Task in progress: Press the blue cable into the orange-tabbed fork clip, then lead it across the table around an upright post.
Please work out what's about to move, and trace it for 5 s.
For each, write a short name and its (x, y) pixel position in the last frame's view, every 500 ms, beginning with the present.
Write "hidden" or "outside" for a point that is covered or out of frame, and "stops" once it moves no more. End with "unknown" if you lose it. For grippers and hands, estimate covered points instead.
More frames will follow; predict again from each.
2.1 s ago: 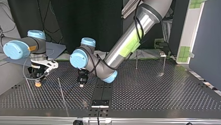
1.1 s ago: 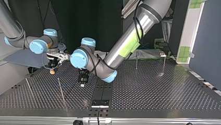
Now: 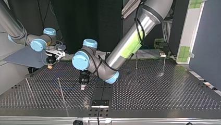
blue cable: (90, 82) (90, 82) (90, 82) (90, 81) (90, 81) (90, 81) (91, 80) (91, 79) stops
robot's left gripper: (83, 86) (85, 87) (88, 87) (89, 85) (89, 85) (89, 85) (88, 83) (89, 82) (88, 80) (84, 77) (77, 76)
robot's right gripper: (52, 65) (49, 64) (48, 61) (48, 59) (50, 57) (55, 54) (57, 51) stops

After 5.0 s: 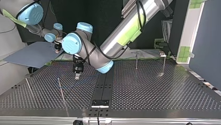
robot's left gripper: (77, 76) (74, 70) (68, 71) (69, 71) (71, 72) (77, 71) (83, 73) (84, 74) (85, 71) (86, 71) (87, 69)

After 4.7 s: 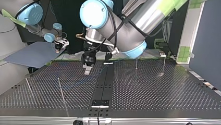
robot's left gripper: (86, 70) (86, 67) (90, 62) (97, 57) (101, 51) (105, 46) (110, 38) (115, 30) (118, 25) (118, 28) (124, 33)

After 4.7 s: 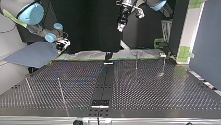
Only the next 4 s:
robot's left gripper: (120, 30) (126, 34) stops

